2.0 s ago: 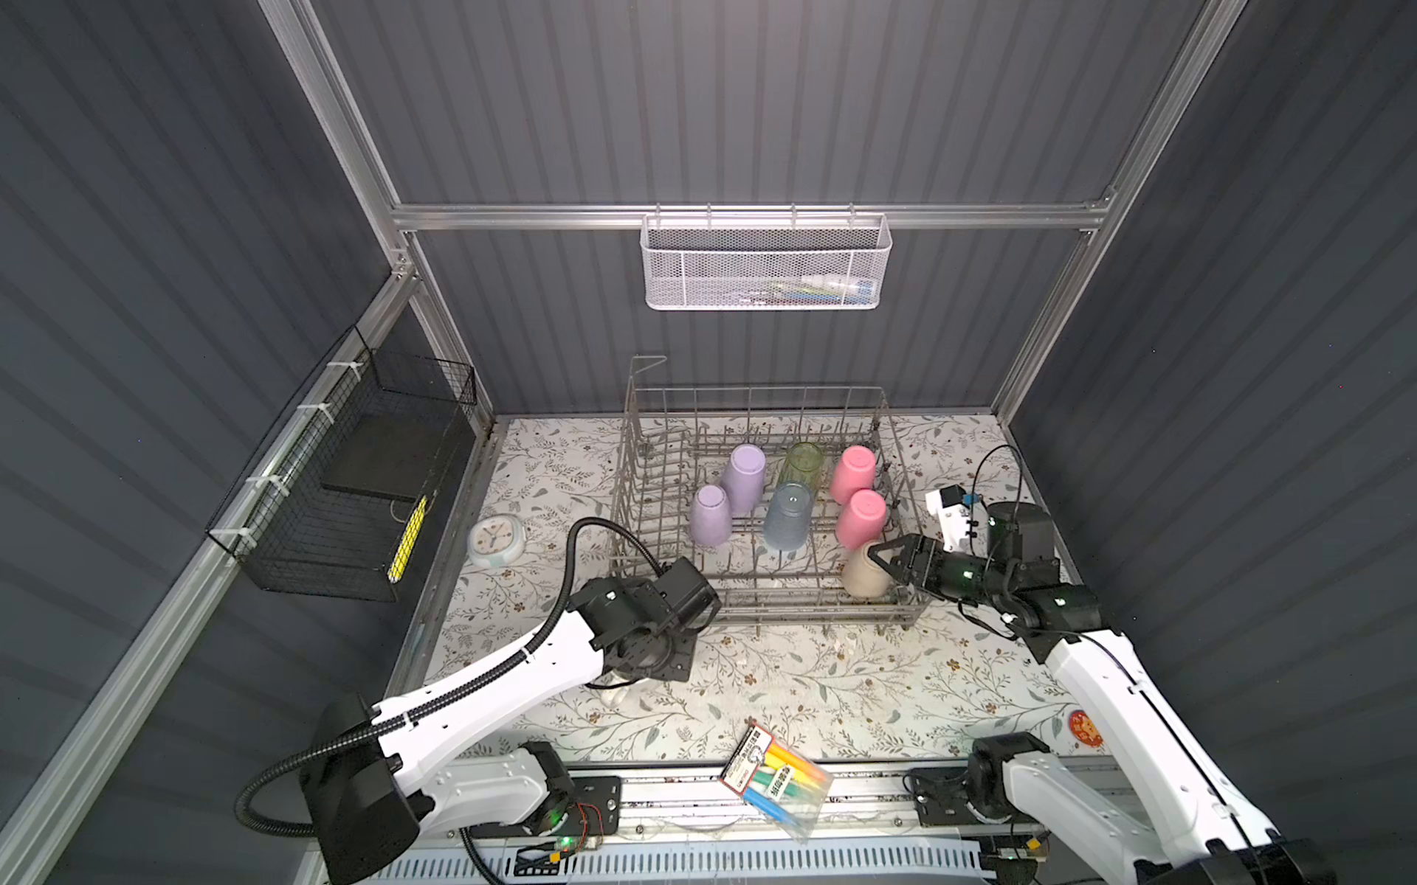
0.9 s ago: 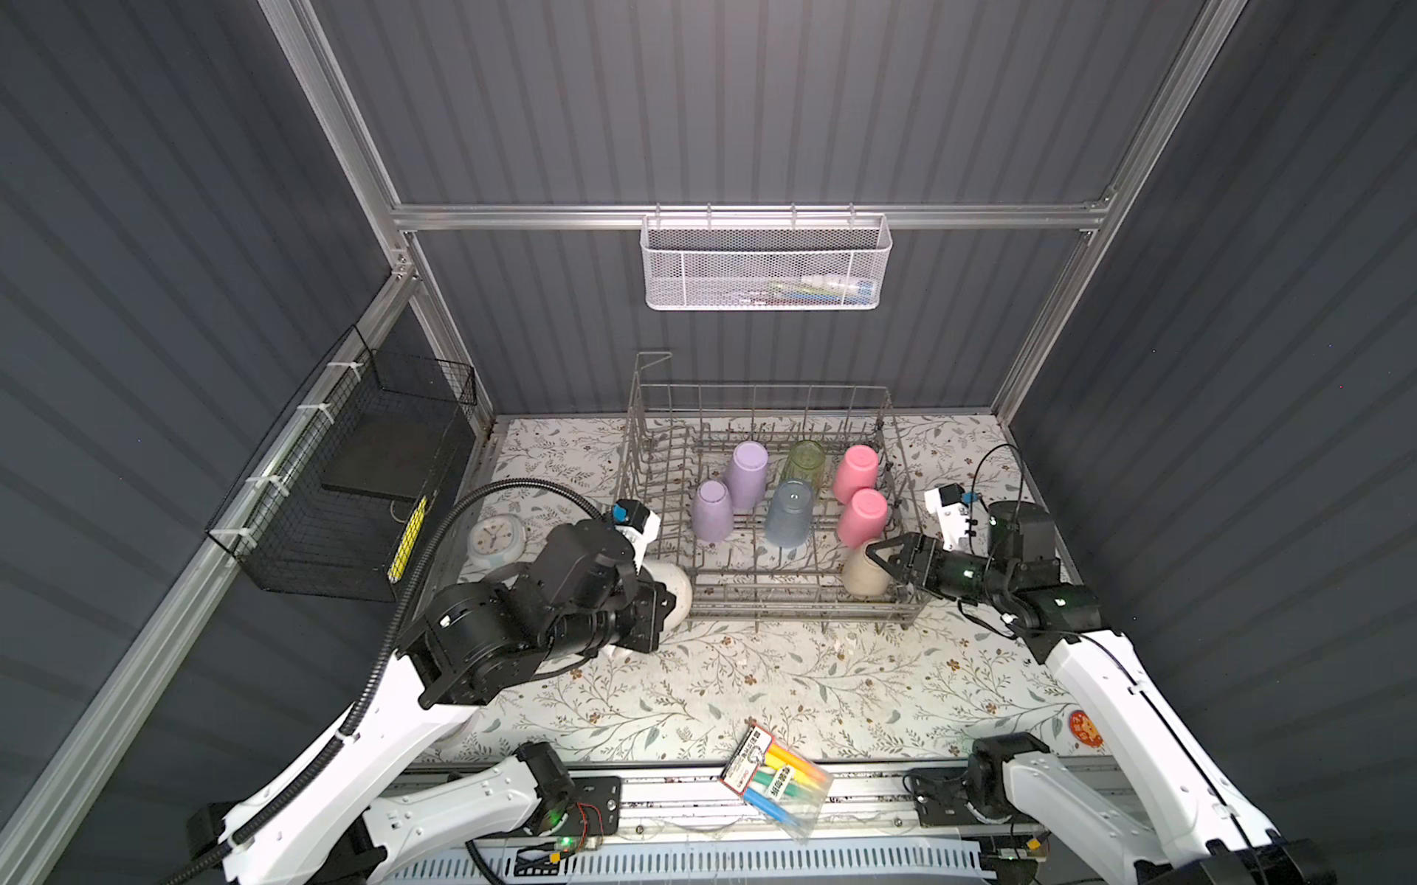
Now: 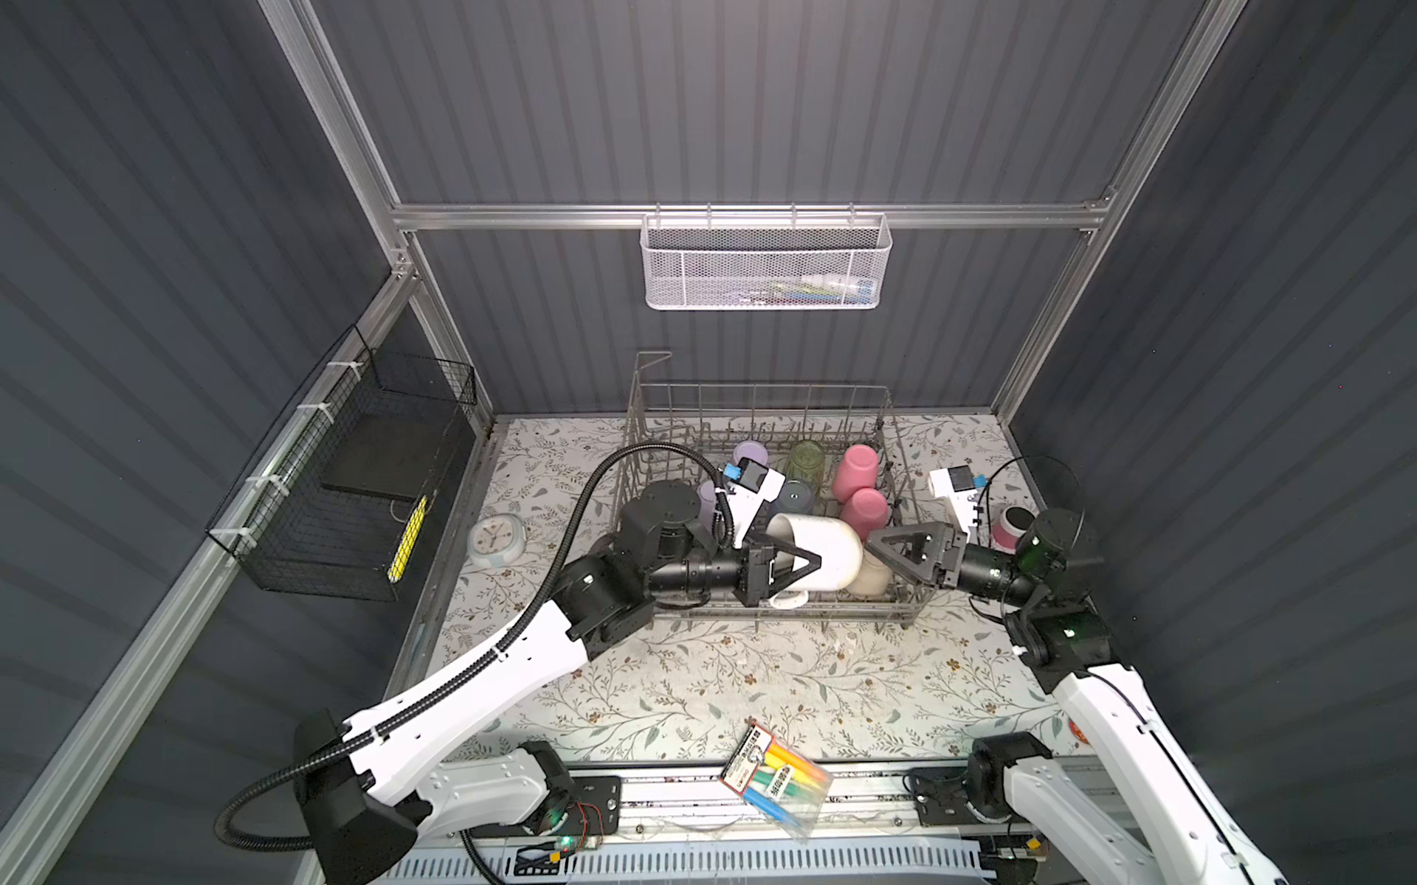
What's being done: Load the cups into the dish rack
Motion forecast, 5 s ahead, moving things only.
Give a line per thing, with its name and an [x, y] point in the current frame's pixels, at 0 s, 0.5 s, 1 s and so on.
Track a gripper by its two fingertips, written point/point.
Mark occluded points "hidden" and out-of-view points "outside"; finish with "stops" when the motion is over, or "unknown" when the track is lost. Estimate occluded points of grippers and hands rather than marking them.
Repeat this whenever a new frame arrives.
cream mug with handle: [815, 555] [844, 542] [851, 542] [854, 542] [855, 542] [853, 542] [851, 545] [851, 546] [856, 523] [848, 515] [824, 538]
left gripper: [821, 562]/[810, 555] [841, 546]/[832, 542] [847, 548]/[838, 544] [848, 549]/[839, 544] [848, 549]/[839, 544] [846, 549]/[837, 543] [830, 538]/[816, 527] [799, 522]/[784, 511] [779, 525]/[764, 515] [772, 537]/[756, 526] [768, 544]/[753, 533]
right gripper: [866, 542]/[877, 531] [866, 549]/[877, 538] [856, 547]/[869, 532] [855, 543]/[866, 529] [855, 538]/[864, 529] [853, 536]/[862, 529] [850, 537]/[859, 531] [846, 535]/[857, 529] [846, 512]/[857, 508] [831, 507]/[845, 500] [803, 530]/[822, 520]

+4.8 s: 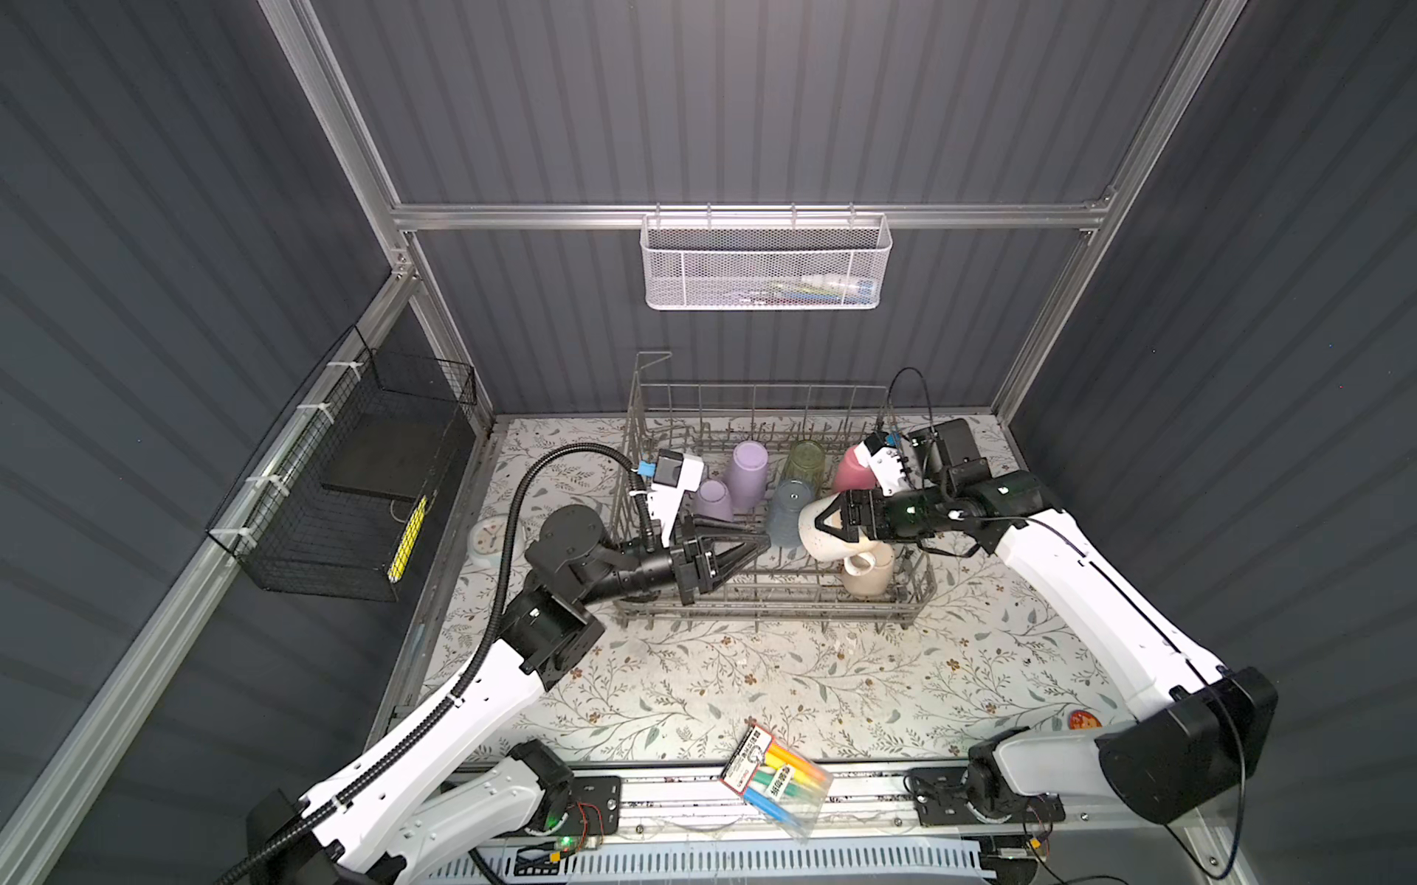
cream mug with handle: [835, 529] [813, 549] [806, 549] stops
left gripper: [770, 542]/[755, 531] [766, 546]/[751, 535] [763, 552]/[747, 541] [762, 553]/[746, 544] [760, 556]/[745, 548] [758, 558]/[742, 549] [757, 558]/[742, 549] [756, 559]/[740, 550] [755, 560]/[740, 551] [749, 553]/[734, 545] [734, 537]/[719, 532]
right gripper: [815, 522]/[832, 513] [790, 540]/[810, 527] [782, 542]/[805, 528] [778, 549]/[804, 534] [774, 554]/[804, 540] [771, 557]/[804, 544] [770, 558]/[804, 544] [768, 559]/[805, 546] [766, 560]/[807, 548] [782, 553]/[814, 537] [822, 536]/[827, 509]

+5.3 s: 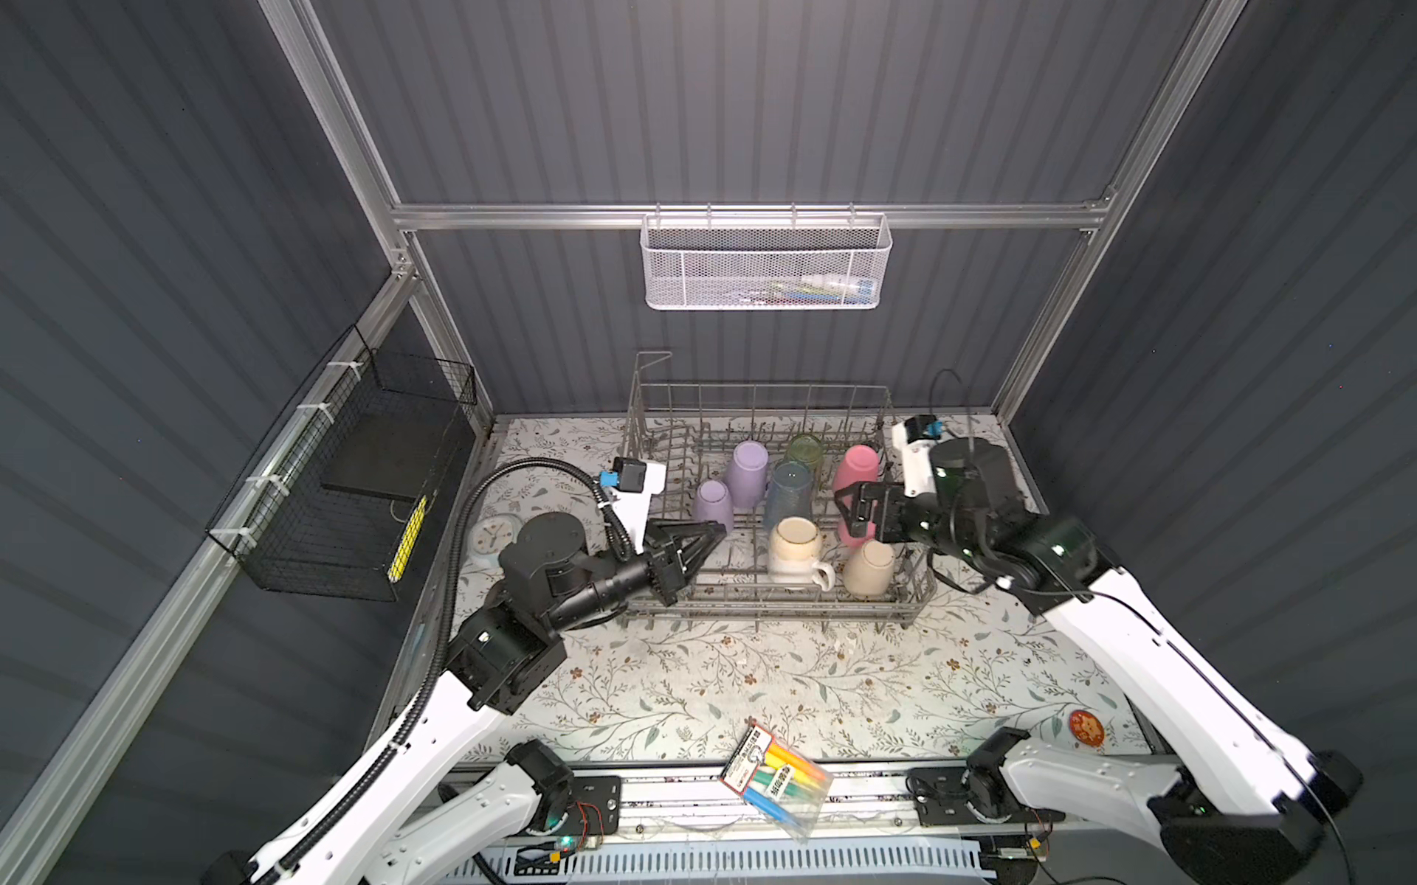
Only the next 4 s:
left gripper: [726, 529]/[711, 524] [637, 492]/[622, 490] [610, 493]/[594, 478] [565, 490]/[553, 479] [579, 516]/[568, 510] [596, 541]/[586, 535] stops
right gripper: [844, 527]/[835, 493] [927, 537]/[920, 496] [937, 543]/[938, 505] [938, 546]/[939, 510] stops

